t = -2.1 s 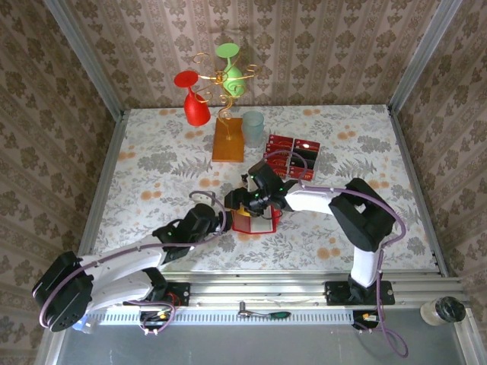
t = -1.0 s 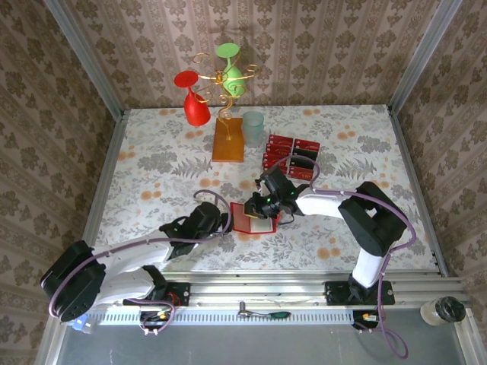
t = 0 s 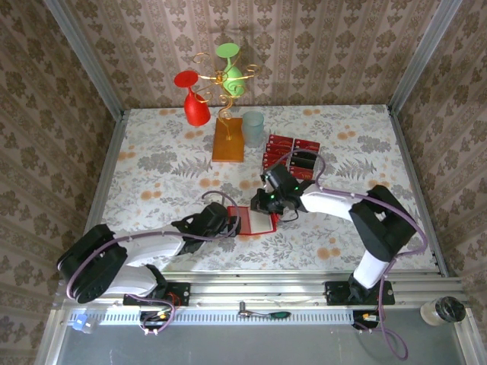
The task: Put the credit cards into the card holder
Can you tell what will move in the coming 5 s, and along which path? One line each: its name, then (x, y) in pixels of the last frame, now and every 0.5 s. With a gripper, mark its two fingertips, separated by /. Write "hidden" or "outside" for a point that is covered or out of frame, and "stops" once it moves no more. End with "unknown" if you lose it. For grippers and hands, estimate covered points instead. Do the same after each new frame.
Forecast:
robot's right gripper: (252, 208)/(253, 208) (274, 208)/(276, 208) (279, 214)/(284, 214) (268, 161)/(281, 160) (271, 167)/(282, 163) (270, 170)/(280, 166) (269, 173)/(276, 169) (271, 165)/(279, 159) (271, 168)/(278, 162) (274, 172)/(276, 170) (272, 169)/(278, 163)

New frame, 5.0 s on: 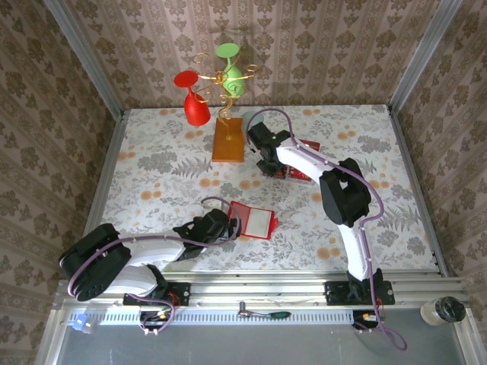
red VIP credit card: (274, 171) (274, 171) (274, 171) (273, 171) (272, 170) hidden hidden hidden (257, 196) (251, 207) (247, 213)
robot's left gripper: (211, 220)/(236, 221) (210, 220)/(236, 221) (210, 220)/(236, 221) (211, 220)/(236, 221) (211, 220)/(236, 221) (211, 219)/(236, 221) (211, 220)/(236, 222) (206, 223)/(232, 223) (203, 225)/(229, 224) (198, 230)/(224, 228) (191, 229)/(217, 226)
robot's right gripper: (272, 169)/(278, 163) (274, 167)/(280, 160) (276, 166)/(278, 164) (274, 168)/(277, 164) (274, 165)/(275, 164) (272, 168)/(273, 168) (270, 164)/(271, 163) (266, 162)/(266, 162) (261, 197)/(262, 197) (255, 203)/(255, 203) (252, 211)/(252, 211)

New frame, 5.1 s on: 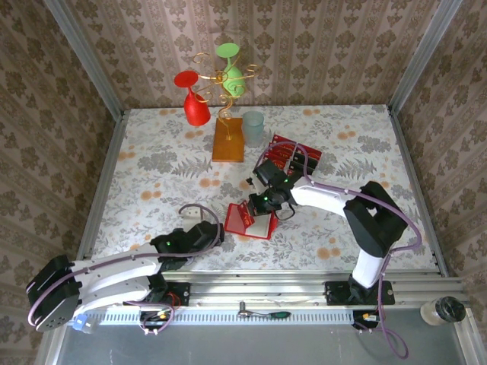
red VIP credit card: (246, 214) (241, 214) (249, 197) (272, 195) (273, 197) (269, 198) (260, 204) (264, 213) (262, 214) (257, 214) (255, 216)
robot's left gripper: (190, 229)/(217, 226) (189, 228)/(216, 226) (197, 214)/(224, 213) (219, 209)/(236, 209) (230, 208)/(237, 208) (230, 216)/(233, 216) (219, 218)/(234, 217) (214, 217)/(239, 219) (207, 222)/(234, 226) (203, 225)/(229, 229) (201, 228)/(227, 231)
robot's right gripper: (250, 212)/(251, 212) (245, 212)/(246, 212) (254, 195)/(254, 195) (277, 194)/(278, 194) (279, 197)/(280, 197) (275, 196)/(276, 196) (265, 203)/(265, 203) (270, 212)/(270, 212) (267, 213)/(268, 213) (263, 215)/(263, 215) (260, 216)/(261, 217)

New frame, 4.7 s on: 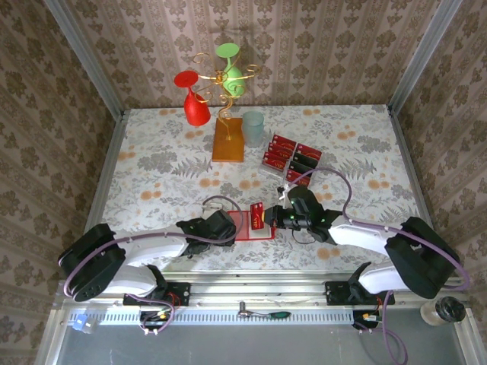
red VIP credit card: (257, 216) (254, 216) (254, 216) (253, 217) (253, 219) (253, 222) (253, 225) (253, 226) (248, 225) stops
robot's right gripper: (263, 216)/(263, 216) (260, 217)/(260, 217) (258, 216)/(259, 216) (259, 217)/(259, 217) (258, 217)/(258, 218) (260, 224)/(260, 224) (259, 226)/(260, 226) (260, 227)/(261, 227) (256, 226)/(256, 226) (250, 224)/(255, 224) (251, 222)/(251, 222)

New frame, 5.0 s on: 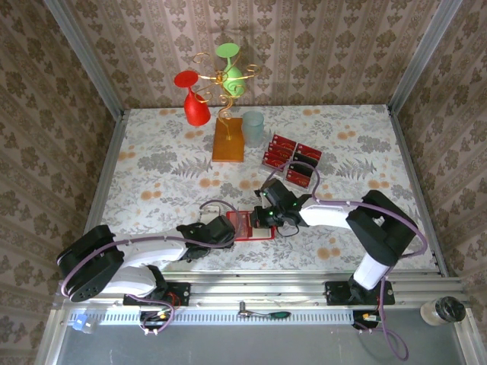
robot's left gripper: (200, 229)/(227, 231) (199, 229)/(226, 231) (195, 224)/(222, 223) (197, 226)/(223, 226) (197, 227)/(223, 227) (196, 227)/(222, 227) (196, 227)/(221, 227) (193, 225)/(220, 224) (201, 211)/(229, 209) (226, 217)/(253, 219) (224, 225)/(250, 226)
robot's right gripper: (251, 223)/(251, 223) (244, 226)/(244, 226) (244, 225)/(245, 225) (246, 222)/(247, 222) (245, 223)/(246, 223) (245, 224)/(246, 224) (245, 224)/(245, 224) (244, 224)/(244, 224) (254, 206)/(257, 206) (259, 211)/(261, 211) (261, 215)/(262, 215)

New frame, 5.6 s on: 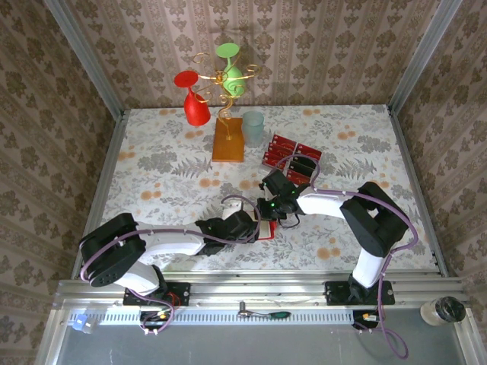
robot's left gripper: (227, 224)/(253, 226) (228, 225)/(250, 227) (228, 225)/(248, 227) (228, 225)/(248, 227) (228, 225)/(248, 227) (226, 225)/(249, 227) (209, 213)/(233, 211) (196, 215)/(220, 211) (197, 218)/(222, 214) (194, 214)/(219, 212) (197, 213)/(222, 211)
robot's right gripper: (256, 217)/(257, 217) (255, 217)/(256, 217) (254, 213)/(261, 214) (255, 211)/(265, 212) (253, 212)/(262, 214) (251, 212)/(261, 213) (240, 214)/(251, 216) (227, 217)/(240, 219) (225, 215)/(237, 217) (228, 210)/(241, 212) (261, 174)/(274, 178)

